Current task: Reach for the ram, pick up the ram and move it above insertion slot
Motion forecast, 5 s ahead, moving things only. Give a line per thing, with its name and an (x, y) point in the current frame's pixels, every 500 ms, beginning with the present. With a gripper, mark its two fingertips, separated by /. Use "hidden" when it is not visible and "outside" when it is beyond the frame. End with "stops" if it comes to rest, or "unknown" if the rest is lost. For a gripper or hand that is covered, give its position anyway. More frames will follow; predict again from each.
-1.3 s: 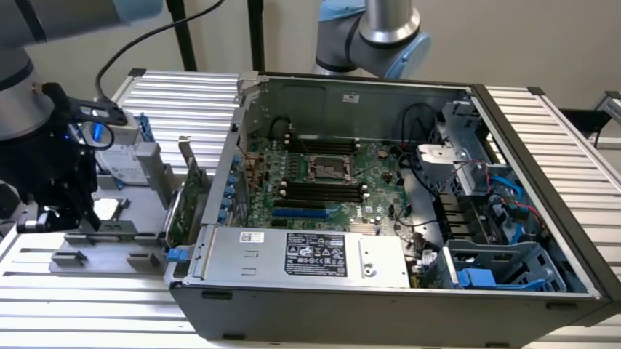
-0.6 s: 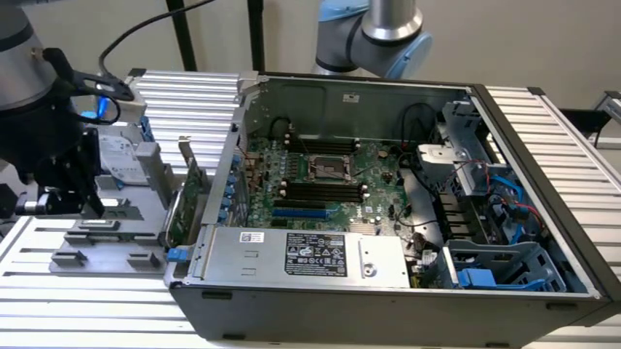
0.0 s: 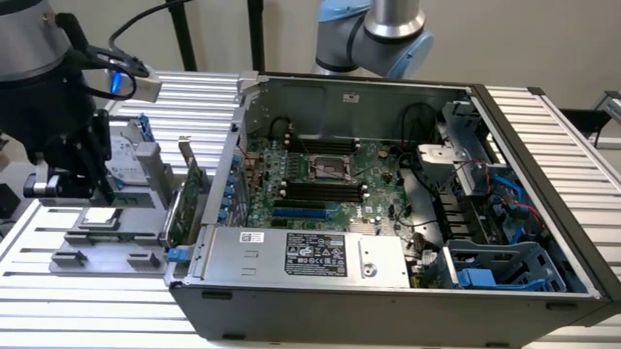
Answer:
green RAM stick: (97, 199) (106, 187) (117, 175) (130, 162) (148, 154) (169, 150) (193, 149) (215, 149) (238, 148) (255, 143) (267, 135)
gripper: (105, 200)/(104, 202) (117, 187)/(116, 190) (130, 174)/(129, 177) (145, 162)/(144, 164) (162, 152)/(162, 155) (183, 149)/(183, 151) (206, 148)/(205, 150) (228, 148)/(227, 150) (249, 147)/(249, 150) (268, 144)/(268, 146) (279, 135)/(279, 138)

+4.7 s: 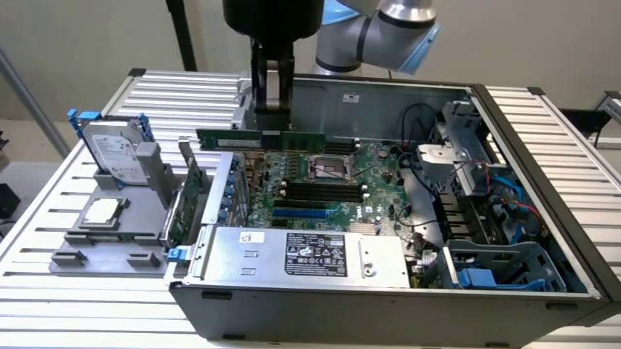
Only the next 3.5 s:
green RAM stick: (261, 141) (272, 132) (282, 123) (294, 117) (308, 115) (322, 114) (334, 113) (339, 113)
gripper: (273, 141)/(273, 143) (282, 132)/(282, 134) (291, 123)/(291, 125) (301, 117)/(302, 119) (315, 115)/(315, 117) (328, 114)/(329, 115) (341, 113)/(342, 115) (348, 114)/(348, 116)

